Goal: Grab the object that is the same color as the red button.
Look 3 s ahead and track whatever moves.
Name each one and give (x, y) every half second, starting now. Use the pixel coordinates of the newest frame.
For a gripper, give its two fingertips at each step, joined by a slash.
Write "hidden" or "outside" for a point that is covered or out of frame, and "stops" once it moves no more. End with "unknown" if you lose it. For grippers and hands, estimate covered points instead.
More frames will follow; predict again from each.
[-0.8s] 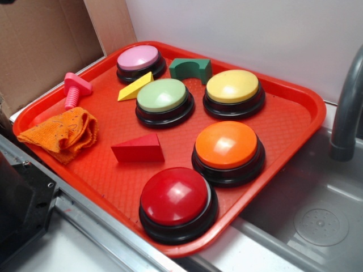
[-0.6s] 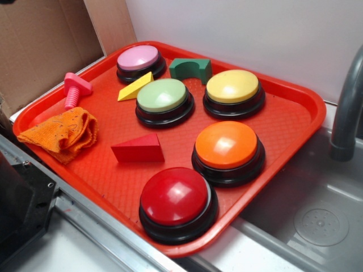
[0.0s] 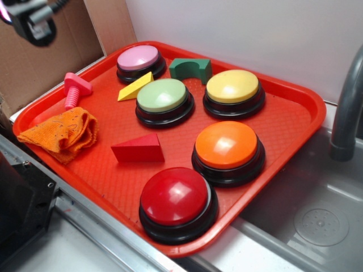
red triangular block: (140, 150) (140, 150) (140, 150) (140, 150) (140, 147) (126, 120) (118, 103)
robot's right gripper: (23, 22)/(48, 36) (78, 69)/(96, 93) (106, 104)/(123, 127) (121, 131)/(139, 156) (128, 143)/(139, 158) (121, 131)/(129, 141) (85, 81)/(96, 88)

